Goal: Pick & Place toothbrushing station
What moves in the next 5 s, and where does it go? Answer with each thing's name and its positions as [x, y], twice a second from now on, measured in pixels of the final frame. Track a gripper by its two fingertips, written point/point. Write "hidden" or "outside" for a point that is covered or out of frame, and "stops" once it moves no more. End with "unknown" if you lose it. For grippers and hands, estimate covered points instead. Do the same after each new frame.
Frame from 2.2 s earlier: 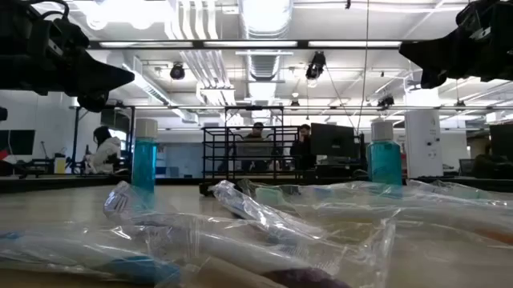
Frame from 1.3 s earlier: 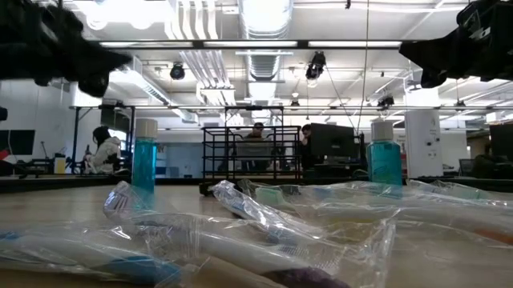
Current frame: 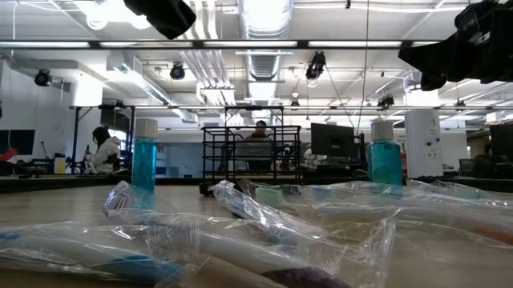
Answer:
blue mouthwash bottle with white cap: [144, 166] [144, 166] [144, 166] [144, 166] [144, 166] [144, 166] [143, 162] [162, 123] [187, 73] [174, 79] [161, 84]
robot's left gripper: [185, 26]/[183, 25] [169, 50]/[166, 48] [174, 74]/[142, 68] [171, 113]/[132, 110] [167, 128]/[127, 126] [163, 130]/[132, 129] [150, 131]/[130, 130] [164, 110]/[146, 107] [188, 33]/[175, 26] [149, 28]/[141, 19] [137, 66]/[132, 57]

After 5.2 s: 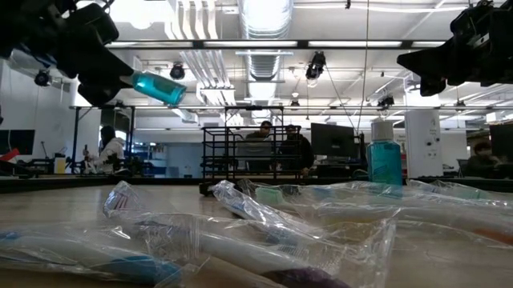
blue mouthwash bottle with white cap: [155, 86] [178, 68] [200, 50] [223, 47] [241, 91] [246, 122] [248, 144] [248, 147] [248, 153] [247, 158] [246, 158]
robot's left gripper: [134, 73]/[129, 64] [134, 76]/[130, 67] [162, 16]/[159, 9] [216, 33]/[213, 29] [239, 76]/[235, 73] [243, 105]/[239, 103] [246, 128]/[242, 127] [247, 132]/[243, 131] [250, 135]/[246, 135] [245, 134]/[241, 134] [245, 137]/[239, 136]

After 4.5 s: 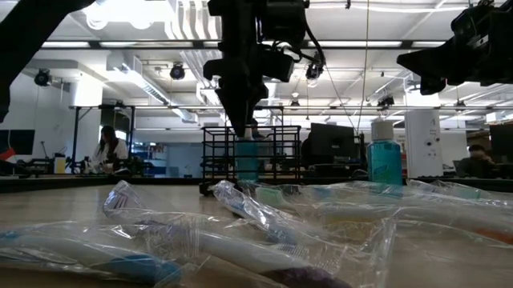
robot's left gripper: [245, 134]/[241, 134] [245, 137]/[239, 136] [251, 130]/[244, 128] [235, 75]/[228, 71] [183, 3]/[183, 2] [138, 49]/[137, 48] [124, 76]/[124, 76] [125, 85]/[124, 84] stops
robot's right gripper: [398, 59]/[398, 59] [398, 59]/[398, 60] [398, 60]/[397, 60] [398, 60]/[397, 60] [398, 60]/[397, 60] [398, 52]/[397, 52] [397, 54]/[397, 54] [406, 17]/[406, 17] [370, 26]/[370, 27] [375, 44]/[375, 44] [378, 70]/[378, 70]

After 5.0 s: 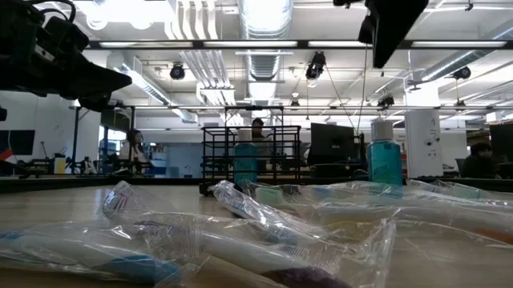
blue mouthwash bottle with white cap: [384, 166] [384, 166] [384, 166] [383, 166] [383, 166] [360, 139] [330, 55] [338, 4] [346, 1] [341, 3] [336, 5]
robot's right gripper: [378, 70]/[378, 70] [374, 87]/[372, 94] [377, 101]/[381, 112] [379, 131]/[383, 136] [380, 133]/[382, 135] [374, 125]/[374, 127] [333, 8]/[331, 15] outside outside/[394, 0] [403, 8]/[398, 15] outside

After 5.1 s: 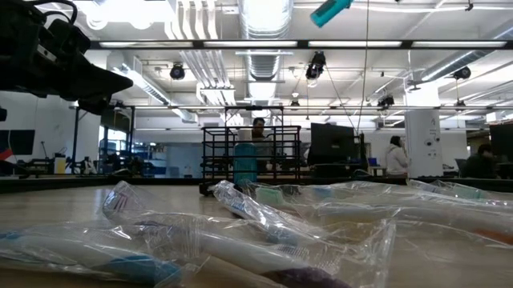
blue mouthwash bottle with white cap: [335, 6] [295, 26] [272, 60] [265, 95] [263, 114] [262, 130] [261, 150] [261, 159] stops
robot's left gripper: [126, 89]/[125, 88] [126, 89]/[125, 88] [126, 89]/[125, 89] [126, 92]/[125, 91] [126, 93]/[125, 93] [126, 94]/[125, 94] [126, 96]/[125, 96] [126, 99]/[126, 99] [126, 99]/[126, 99] [126, 99]/[126, 99] [119, 112]/[119, 112]
robot's right gripper: outside [305, 6]/[302, 9] [287, 41]/[281, 42] [275, 74]/[269, 75] [273, 91]/[266, 92] [271, 108]/[264, 108] [270, 128]/[263, 129] [271, 133]/[259, 134] [272, 116]/[260, 118] outside/[264, 0] [282, 56]/[282, 56]

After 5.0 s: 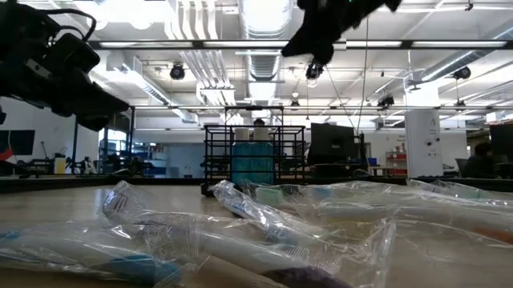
robot's left gripper: [119, 112]/[119, 112] [132, 106]/[131, 106] [164, 105]/[164, 105] [211, 120]/[211, 120] [215, 136]/[215, 136] [216, 140]/[216, 140] [216, 142]/[216, 142] [215, 143]/[215, 143] [214, 144]/[214, 144] [214, 136]/[214, 136] [173, 47]/[173, 47]
robot's right gripper: [282, 56]/[282, 56] [286, 107]/[286, 107] [293, 132]/[293, 132] [298, 142]/[298, 142] [295, 146]/[295, 146] [293, 144]/[293, 145] [293, 144]/[293, 144] [298, 148]/[298, 148] [298, 148]/[298, 148] [298, 145]/[298, 145] [304, 129]/[304, 129]

